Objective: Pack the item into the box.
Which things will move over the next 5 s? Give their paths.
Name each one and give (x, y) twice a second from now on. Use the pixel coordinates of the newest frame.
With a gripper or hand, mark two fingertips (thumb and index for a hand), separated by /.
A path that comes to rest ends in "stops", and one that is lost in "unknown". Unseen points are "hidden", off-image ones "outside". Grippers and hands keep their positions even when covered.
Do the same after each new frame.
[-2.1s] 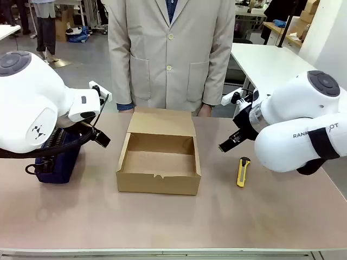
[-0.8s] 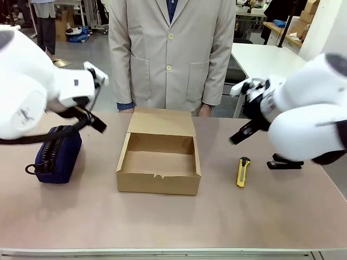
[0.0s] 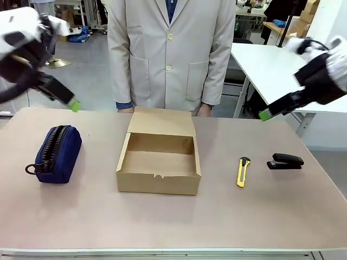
hand on the left: (132, 121)/(127, 126) (132, 121)/(127, 126) (141, 107)/(137, 112) (134, 99)/(126, 105) (114, 99)/(97, 109) (97, 100)/(73, 113) (98, 101)/(74, 113) (99, 102)/(75, 114) (100, 102)/(76, 114) (101, 103)/(77, 115) (101, 104)/(78, 116)
robot's left gripper: (75, 107)/(56, 96) outside outside outside outside outside (30, 121)/(7, 126) (30, 125)/(8, 130) (49, 131)/(22, 134) (62, 137)/(35, 140) (67, 145)/(39, 147)
robot's right gripper: (282, 112)/(263, 117) outside outside outside stops

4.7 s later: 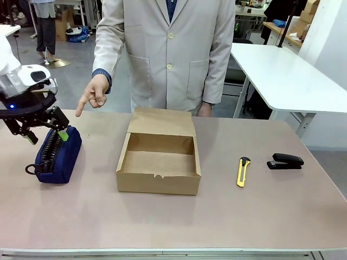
navy blue zipper pouch: (57, 154) (57, 154) (57, 154) (57, 154) (56, 154) (35, 147) (24, 145) (30, 148) (65, 144) (134, 134) (158, 130)
hand on the left: (101, 103)/(78, 115) (102, 105)/(79, 117) (102, 106)/(80, 118) (102, 106)/(80, 118) (102, 106)/(80, 118) (112, 101)/(101, 110) (127, 105)/(123, 111) (134, 116)/(129, 122) (124, 119)/(119, 125) outside outside
hand on the right: (198, 119)/(202, 125) (199, 119)/(203, 125) (199, 119)/(203, 125) (199, 119)/(203, 125) (200, 119)/(203, 125) (203, 119)/(206, 125) (206, 120)/(210, 126) (203, 119)/(206, 126) (193, 118)/(197, 125) (193, 117)/(197, 124) (195, 115)/(199, 122)
robot's left gripper: (64, 139)/(37, 142) (67, 148)/(39, 150) (61, 153)/(47, 154) (55, 153)/(52, 153) (53, 151)/(51, 152) (46, 146)/(43, 146) outside (30, 148)/(31, 146) (21, 144)/(22, 142) (132, 127)/(132, 125) (154, 123)/(155, 121)

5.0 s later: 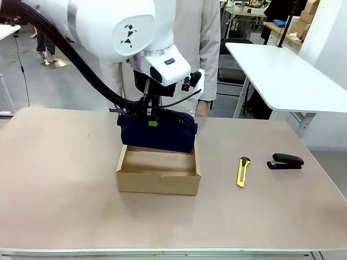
navy blue zipper pouch: (158, 130) (162, 138) (161, 147) (161, 151) (163, 154) (164, 156) stops
hand on the right: (195, 115)/(199, 122) (196, 115)/(200, 122) (197, 115)/(201, 122) (198, 117)/(201, 124) (203, 119)/(206, 125) (206, 119)/(209, 126) (205, 119)/(208, 126) (204, 120)/(207, 126) stops
robot's left gripper: (154, 123)/(155, 121) (157, 132)/(158, 130) (159, 141)/(159, 140) (158, 144)/(158, 142) (159, 151)/(160, 133) (161, 144)/(162, 128) (163, 136)/(163, 115) (157, 127)/(158, 110) (157, 127)/(158, 110) (156, 121)/(158, 106) (103, 108)/(102, 104)

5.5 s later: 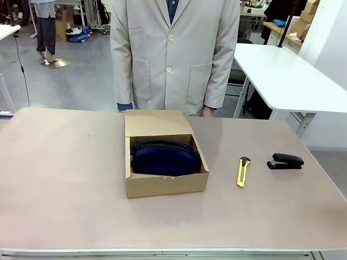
hand on the left: (131, 122)/(126, 127) (131, 123)/(127, 128) (141, 99)/(139, 107) outside outside (159, 122)/(149, 136) (157, 106)/(151, 120) (154, 90)/(152, 103) (131, 112)/(127, 120) (129, 117)/(124, 123) (129, 118)/(125, 124)
hand on the right: (201, 120)/(204, 127) (201, 120)/(204, 127) (198, 104)/(198, 113) outside outside (169, 122)/(182, 139) (177, 107)/(185, 125) (185, 93)/(188, 110) (210, 115)/(214, 119) (211, 116)/(215, 122) (210, 116)/(213, 122)
robot's left gripper: outside outside outside outside outside outside (14, 83)/(24, 105) (62, 79)/(72, 104) (77, 86)/(81, 109) (116, 111)/(109, 128) (116, 113)/(109, 130)
robot's right gripper: outside outside outside outside outside outside (343, 119)/outside (268, 111)/(274, 82) (264, 118)/(266, 92) (219, 136)/(209, 122) (214, 136)/(204, 123)

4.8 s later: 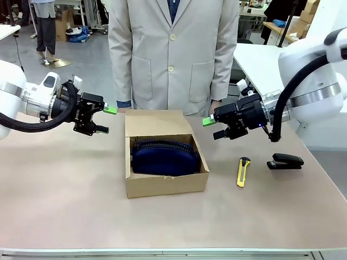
brown cardboard box with lid: (165, 154) (165, 154) (165, 154) (165, 154) (165, 154) (165, 153) (165, 152) (164, 149) (164, 139) stops
robot's left gripper: (115, 113)/(108, 130) (123, 118)/(116, 135) (128, 120)/(121, 135) (132, 121)/(126, 135) (134, 117)/(129, 131) (137, 119)/(135, 128) (138, 120)/(135, 128) (138, 118)/(136, 125) (141, 107)/(139, 113) (146, 104)/(145, 108) (147, 105)/(147, 109)
robot's right gripper: (213, 137)/(203, 124) (208, 132)/(200, 117) (188, 134)/(181, 119) (186, 135)/(181, 118) (186, 135)/(181, 118) (182, 133)/(180, 123) (183, 132)/(180, 123) (183, 127)/(181, 118) (188, 115)/(187, 106) stops

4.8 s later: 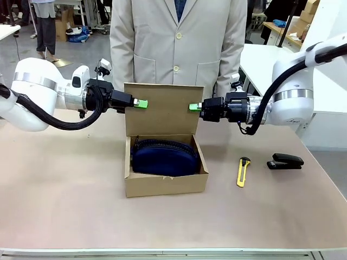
brown cardboard box with lid: (165, 140) (165, 140) (164, 141) (165, 142) (165, 145) (165, 146) (165, 147) (163, 145) (159, 146) (157, 148) (157, 151)
hand on the right: outside outside outside (216, 115)/(219, 122) (216, 116)/(219, 122) (218, 118)/(222, 124) (221, 119)/(224, 126) (224, 121)/(227, 127) (223, 121)/(227, 127) outside outside
robot's left gripper: (147, 105)/(147, 109) (147, 106)/(147, 110) (143, 106)/(144, 108) (136, 109)/(136, 105) (135, 112)/(136, 107) (135, 116)/(137, 110) (134, 120)/(136, 110) (136, 100)/(138, 88) (135, 95)/(139, 82) (136, 112)/(141, 100) (134, 116)/(141, 99)
robot's right gripper: (190, 113)/(189, 107) (190, 114)/(189, 107) (186, 108)/(187, 106) (187, 106)/(189, 107) (187, 108)/(189, 110) (186, 111)/(189, 115) (189, 114)/(192, 122) (190, 115)/(193, 126) (190, 114)/(193, 125) (190, 105)/(193, 116) (187, 106)/(191, 121)

